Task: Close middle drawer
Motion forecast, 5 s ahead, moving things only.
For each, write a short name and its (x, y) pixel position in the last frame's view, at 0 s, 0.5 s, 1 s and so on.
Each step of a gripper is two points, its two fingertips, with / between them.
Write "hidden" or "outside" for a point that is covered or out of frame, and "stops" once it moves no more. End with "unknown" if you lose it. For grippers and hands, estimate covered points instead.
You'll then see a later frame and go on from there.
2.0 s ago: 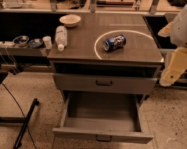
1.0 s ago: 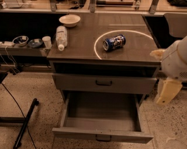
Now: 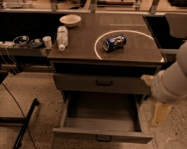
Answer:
robot gripper: (141, 77)/(151, 125) (138, 96)/(153, 144) (136, 101)/(155, 148) (130, 111)/(148, 148) (125, 122)/(138, 148) (123, 131)/(129, 147) (124, 137)/(126, 141) (121, 141)/(123, 144) (120, 142)/(121, 145) (118, 141)/(119, 144) (115, 140)/(117, 144)

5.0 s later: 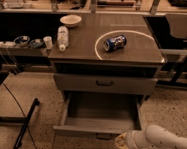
gray drawer with black handle: (103, 118) (103, 116) (103, 113) (103, 110) (103, 110) (103, 110) (103, 108) (103, 104) (103, 99) (103, 99) (103, 98)
robot gripper: (115, 140)/(117, 144) (114, 138)/(115, 142) (113, 135)/(114, 139) (112, 133)/(113, 136) (111, 132)/(112, 135) (110, 130)/(111, 133) (109, 128)/(110, 130) (108, 122)/(108, 125) (108, 116)/(108, 118) (108, 116)/(108, 118) (108, 113)/(108, 115)

